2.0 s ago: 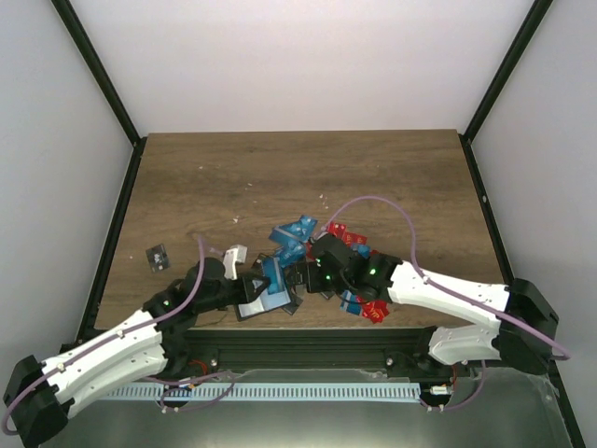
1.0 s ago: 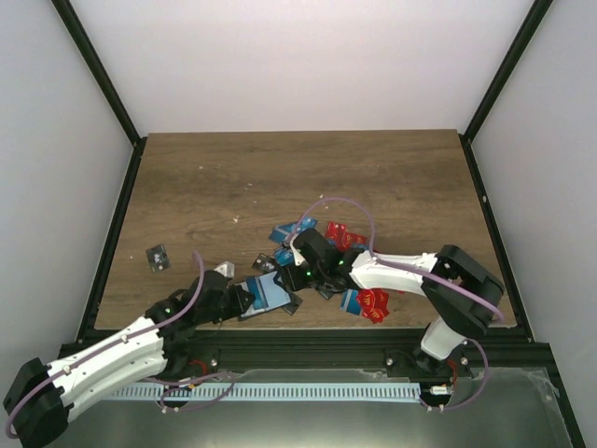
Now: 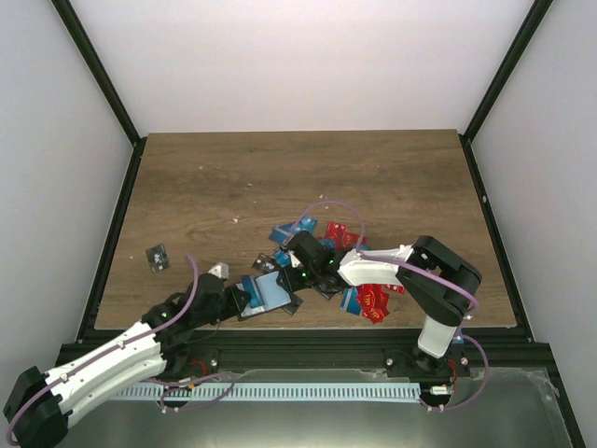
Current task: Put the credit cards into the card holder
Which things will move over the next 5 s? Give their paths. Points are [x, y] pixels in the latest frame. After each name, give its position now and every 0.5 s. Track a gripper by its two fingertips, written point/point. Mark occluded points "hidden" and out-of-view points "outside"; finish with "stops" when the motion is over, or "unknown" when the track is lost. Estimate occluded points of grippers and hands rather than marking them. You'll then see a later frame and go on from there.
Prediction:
blue card with pale stripe: [252, 291] [253, 290] [254, 291] [256, 289] [255, 286] [253, 286] [253, 291] [259, 289] [272, 278] [264, 279] [265, 279]
black card holder with pale blue sleeves: [262, 295] [264, 295] [264, 295] [264, 295] [264, 295] [263, 296] [263, 297] [269, 293] [280, 283] stops
robot's left gripper: [249, 296]/[250, 296] [251, 296]/[251, 296] [251, 298]/[251, 298] [253, 295]/[253, 294] [252, 290]/[252, 290] [250, 292]/[250, 292] [249, 297]/[249, 297] [255, 295]/[256, 294] [269, 281]/[270, 280] [261, 287]/[262, 286] [261, 283]/[262, 283]
robot's right gripper: [278, 281]/[289, 277] [278, 281]/[288, 278] [277, 281]/[287, 278] [277, 281]/[287, 278] [277, 281]/[286, 278] [276, 280]/[285, 277] [275, 277]/[285, 274] [282, 269]/[293, 268] [297, 265]/[308, 264] stops

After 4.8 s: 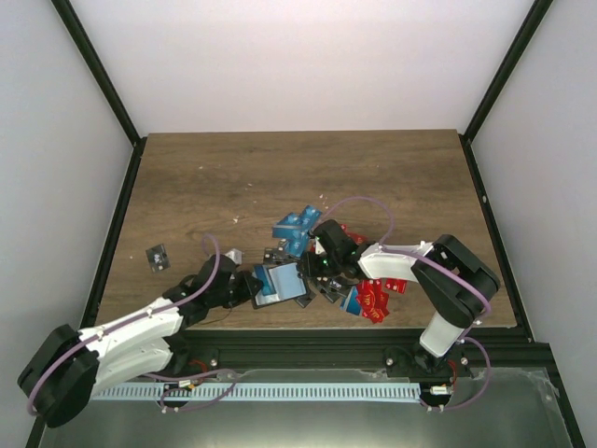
blue card with pale stripe: [264, 279] [266, 278] [268, 278] [269, 278] [270, 280] [272, 281] [274, 283] [276, 284] [275, 289] stops
robot's left gripper: [262, 284]/[263, 283] [264, 284]/[265, 283] [266, 281]/[266, 281] [268, 281]/[268, 280] [267, 284]/[268, 283] [269, 286]/[270, 285] [272, 287]/[272, 286] [274, 287]/[274, 287] [272, 293]/[273, 293] stops

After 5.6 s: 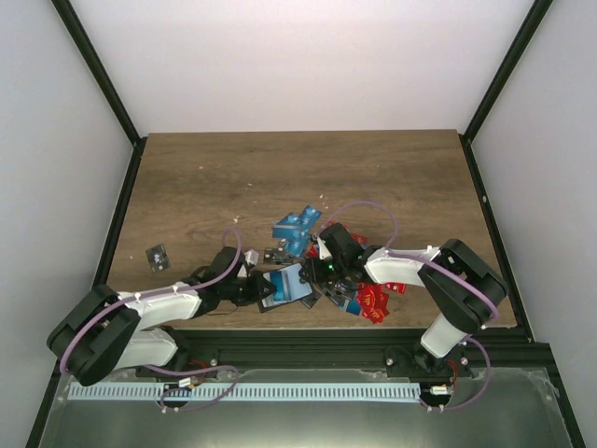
blue card with pale stripe: [280, 286] [283, 284] [287, 282] [288, 283] [290, 284] stops
robot's left gripper: [275, 288]/[276, 288] [275, 285]/[275, 284] [283, 284]/[283, 284] [285, 287]/[285, 287] [284, 289]/[285, 289] [291, 287]/[292, 287] [283, 292]/[294, 288] [277, 292]/[282, 291] [284, 289]/[284, 289] stops
robot's right gripper: [300, 275]/[310, 273] [299, 275]/[309, 274] [299, 274]/[309, 275] [299, 274]/[309, 275] [298, 275]/[308, 276] [298, 275]/[308, 276] [304, 279]/[315, 280] [304, 275]/[314, 275] [301, 291]/[311, 292] stops

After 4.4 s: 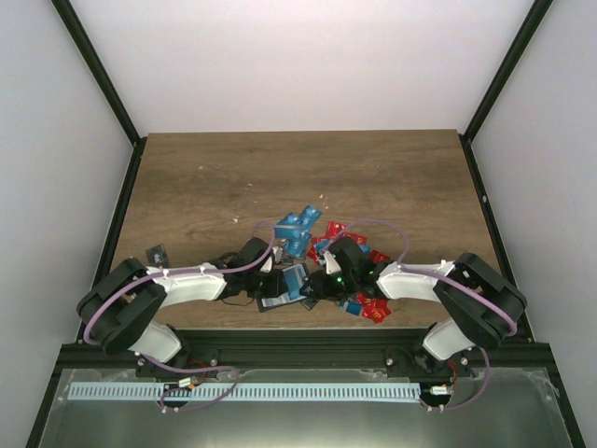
robot's left gripper: [287, 289]/[287, 289] [288, 288]/[288, 288] [287, 288]/[287, 288] [269, 280]/[270, 279] [255, 285]/[257, 284] [260, 288]/[262, 288] [269, 289]/[271, 289] [282, 285]/[284, 285] [302, 277]/[304, 277] [319, 277]/[326, 278] [316, 273]/[332, 278]
robot's right gripper: [300, 292]/[309, 294] [299, 290]/[308, 291] [289, 290]/[299, 290] [273, 291]/[284, 290] [266, 292]/[278, 290] [282, 282]/[295, 280] [303, 280]/[317, 278] [305, 282]/[318, 280] [311, 275]/[324, 275] [325, 268]/[341, 268] [336, 270]/[357, 272]

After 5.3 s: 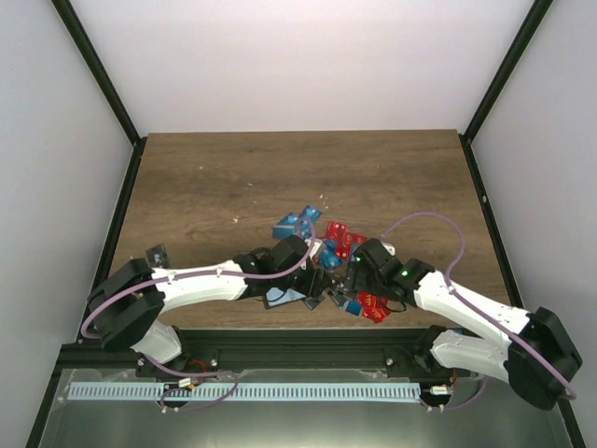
black card holder with pale blue sleeves: [288, 285] [288, 285] [288, 285] hidden hidden hidden hidden hidden hidden hidden [273, 281]
red VIP card: [374, 307] [374, 307] [369, 310] [342, 324] [328, 328] [325, 327] [319, 325] [313, 323] stops
red VIP card: [371, 301] [371, 301] [365, 303] [337, 315] [324, 319] [324, 316] [329, 312] [334, 309] stops
blue card with pale stripe: [352, 301] [352, 301] [352, 301] hidden hidden [337, 298] stops
robot's left gripper: [315, 276]/[331, 282] [317, 278]/[332, 285] [307, 285]/[321, 292] [304, 288]/[317, 296] [308, 292]/[320, 299] [309, 296]/[320, 303] [308, 296]/[320, 303] [308, 297]/[319, 304] [308, 296]/[320, 302] [290, 274]/[303, 280] [277, 258]/[287, 265]
robot's right gripper: [348, 276]/[380, 284] [355, 283]/[387, 294] [364, 291]/[380, 295] [327, 315]/[344, 317] [329, 327]/[354, 332] [329, 333]/[350, 339] [325, 336]/[336, 339] [333, 336]/[334, 336] [349, 318]/[349, 318] [329, 286]/[329, 286] [311, 265]/[311, 265]

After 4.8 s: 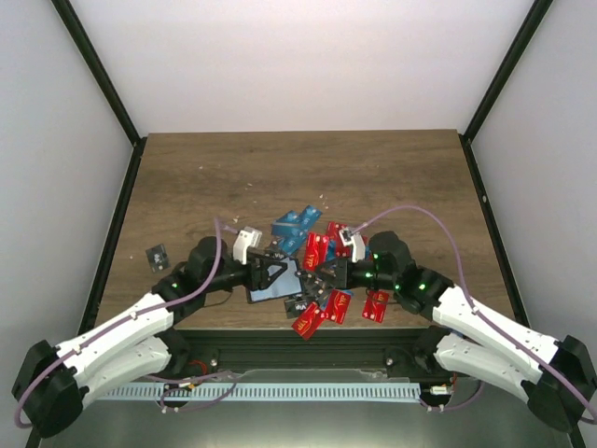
red VIP card: [315, 251] [302, 250] [298, 252] [294, 254] [290, 256] [286, 259] [282, 261] [281, 265] [280, 268] [279, 272] [277, 275]
robot's left gripper: [275, 260]/[287, 266] [286, 257]/[290, 266] [290, 260]/[290, 260] [288, 258]/[288, 259] [285, 259]/[285, 261] [250, 260]/[264, 260] [228, 272]/[244, 266] [230, 280]/[243, 276] [239, 281]/[247, 279] [241, 284]/[246, 283] [243, 286]/[247, 285]
robot's right gripper: [316, 269]/[316, 269] [305, 269]/[305, 269] [300, 276]/[300, 276] [298, 268]/[299, 263] [294, 260]/[294, 260] [291, 265]/[291, 265] [285, 265]/[285, 265] [280, 269]/[280, 269] [281, 273]/[281, 273] stops

